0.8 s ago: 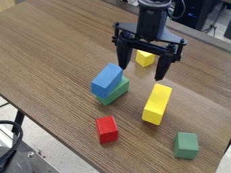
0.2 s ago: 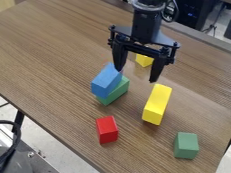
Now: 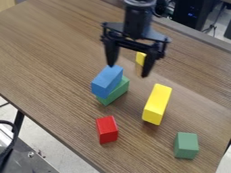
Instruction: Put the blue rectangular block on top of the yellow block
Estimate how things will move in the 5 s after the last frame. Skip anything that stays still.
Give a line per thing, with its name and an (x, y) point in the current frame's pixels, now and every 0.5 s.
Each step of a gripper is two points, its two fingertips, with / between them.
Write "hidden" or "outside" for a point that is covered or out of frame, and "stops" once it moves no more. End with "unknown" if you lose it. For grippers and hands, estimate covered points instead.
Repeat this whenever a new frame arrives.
blue rectangular block: (107, 81) (107, 81) (107, 81) (107, 81) (107, 81) (105, 79) (109, 74) (142, 63) (167, 67) (170, 86) (163, 92)
black robot gripper: (111, 67)/(144, 77) (96, 64)/(127, 73) (92, 65)/(122, 75) (91, 70)/(119, 79) (92, 73)/(116, 81) (95, 75)/(114, 80) (100, 72)/(118, 77) (132, 61)/(154, 68) (156, 64)/(179, 72) (159, 82)/(183, 88) (152, 87)/(176, 93)

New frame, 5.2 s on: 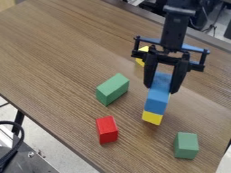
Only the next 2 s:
black robot gripper: (148, 88)/(172, 94) (150, 86)/(174, 93) (147, 85)/(182, 93) (143, 77)/(180, 84) (129, 72)/(166, 80)

